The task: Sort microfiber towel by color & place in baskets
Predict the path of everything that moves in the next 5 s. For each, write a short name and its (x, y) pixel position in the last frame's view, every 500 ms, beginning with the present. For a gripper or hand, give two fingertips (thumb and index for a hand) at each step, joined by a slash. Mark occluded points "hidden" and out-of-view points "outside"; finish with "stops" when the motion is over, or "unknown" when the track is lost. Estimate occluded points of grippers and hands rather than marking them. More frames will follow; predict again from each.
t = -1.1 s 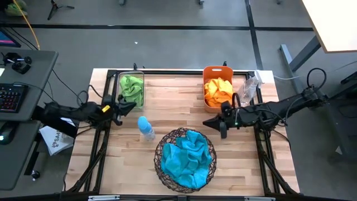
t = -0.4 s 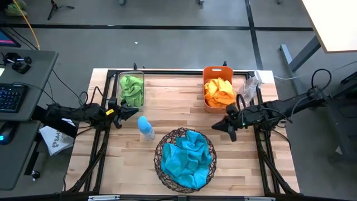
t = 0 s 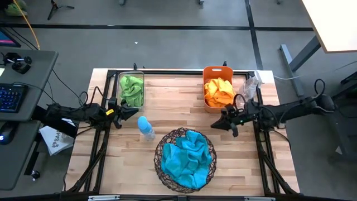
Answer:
robot's right gripper: (211, 127)/(211, 127) (212, 118)/(212, 118) (221, 123)/(221, 123) (220, 128)/(220, 128) (220, 129)/(220, 129) (220, 128)/(220, 128) (224, 122)/(224, 122) stops

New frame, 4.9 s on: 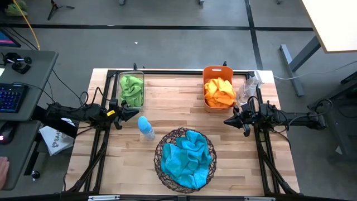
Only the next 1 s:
human hand: (0, 166)/(1, 157) (0, 140)/(4, 132) (0, 133)/(3, 123)

